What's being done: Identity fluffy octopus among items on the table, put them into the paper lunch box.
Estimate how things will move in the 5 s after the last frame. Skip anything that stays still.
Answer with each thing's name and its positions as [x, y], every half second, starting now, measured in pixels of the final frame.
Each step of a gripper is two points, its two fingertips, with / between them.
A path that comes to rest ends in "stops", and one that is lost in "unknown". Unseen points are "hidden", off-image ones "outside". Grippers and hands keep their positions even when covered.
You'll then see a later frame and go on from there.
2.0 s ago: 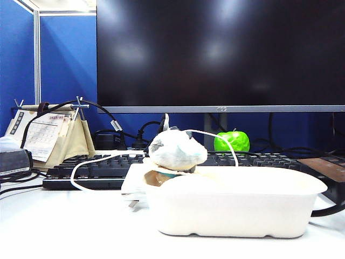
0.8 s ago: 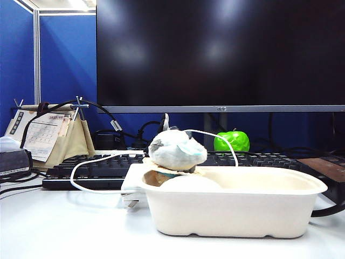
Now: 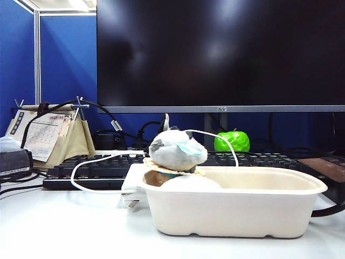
black and white plush octopus: [168, 137] [168, 137] [168, 137] [168, 137] [168, 137] [168, 137] [168, 137] [168, 137] [168, 137] [166, 136] [163, 125]
robot's left gripper: outside outside [101, 28]/[104, 22] [93, 45]/[97, 41] [115, 82]/[119, 79] [109, 84]/[113, 81] [112, 75]/[116, 72] stops
robot's right gripper: outside outside [222, 73]/[222, 73] [214, 61]/[215, 61] [213, 94]/[219, 101] [169, 88]/[175, 96] [162, 105]/[172, 118] [155, 109]/[165, 121] [151, 127]/[162, 138] [159, 135]/[160, 136] [157, 109]/[157, 110]

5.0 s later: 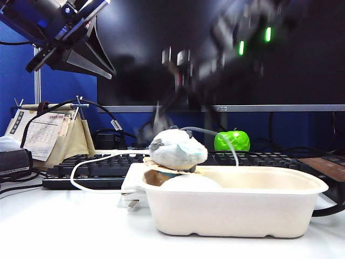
black and white plush octopus: [163, 126] [183, 90] [221, 81] [255, 72] [270, 66] [273, 110] [263, 136] [257, 157] [254, 173] [251, 173] [250, 173]
robot's left gripper: [111, 77]/[115, 74] [111, 77]/[115, 75] [118, 79]/[122, 75] [128, 72]/[131, 67] [139, 35]/[140, 26] stops
robot's right gripper: [157, 110]/[157, 111] [184, 77]/[185, 78] [221, 74]/[222, 75] [250, 45]/[252, 46] [260, 42]/[261, 43] [275, 87]/[277, 88] [247, 101]/[249, 102] [247, 133]/[248, 134] [245, 156]/[247, 157] [233, 150]/[258, 165] [217, 114]/[241, 130]

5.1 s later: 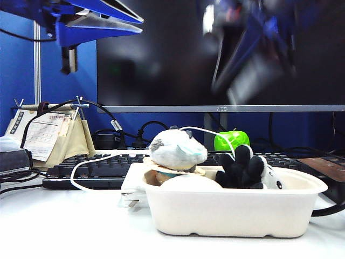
robot's left gripper: [140, 34]/[142, 25] [143, 11]/[143, 11] outside outside stops
robot's right gripper: [215, 86]/[230, 98] outside outside outside outside outside outside outside outside stops

